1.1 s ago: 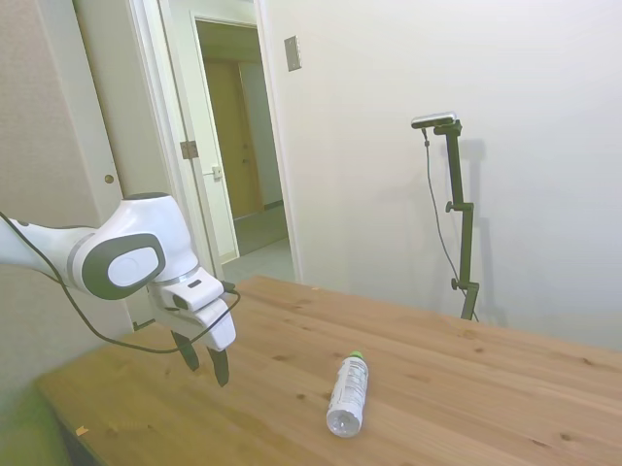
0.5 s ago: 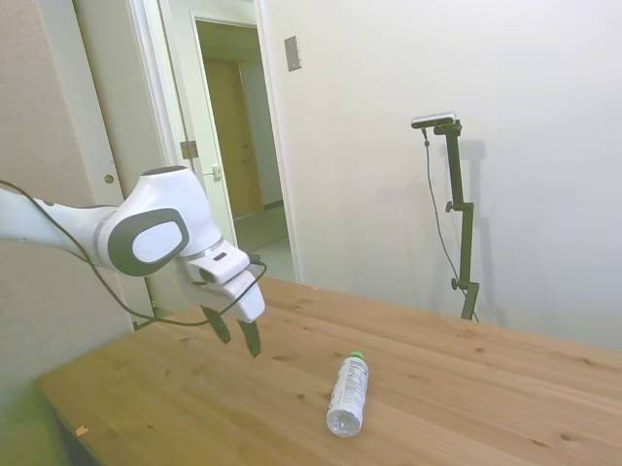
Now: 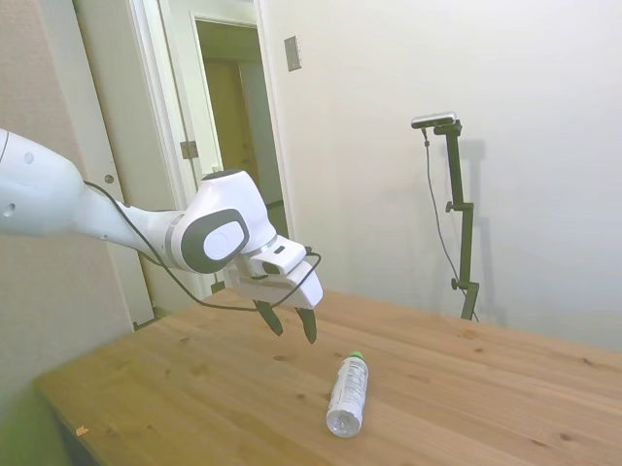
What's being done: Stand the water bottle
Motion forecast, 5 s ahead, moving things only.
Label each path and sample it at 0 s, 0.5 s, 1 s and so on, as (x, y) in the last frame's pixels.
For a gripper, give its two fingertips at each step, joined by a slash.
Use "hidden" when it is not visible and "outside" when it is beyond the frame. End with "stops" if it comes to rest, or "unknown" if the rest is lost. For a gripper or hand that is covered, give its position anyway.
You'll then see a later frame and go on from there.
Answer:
plastic water bottle with green cap: (349, 394) (349, 394) (349, 394) (349, 394) (347, 394) (348, 391) (357, 370) (367, 316) (369, 316) (365, 316) (363, 316)
gripper: (312, 339)/(282, 331) (351, 340)/(320, 333) (370, 363)/(337, 355) (375, 364)/(343, 357) (369, 365)/(350, 360) (366, 366)/(356, 363) (376, 329)/(367, 326) (373, 278)/(366, 274) (374, 278)/(368, 274) (369, 279)/(362, 275) (371, 281)/(358, 273)

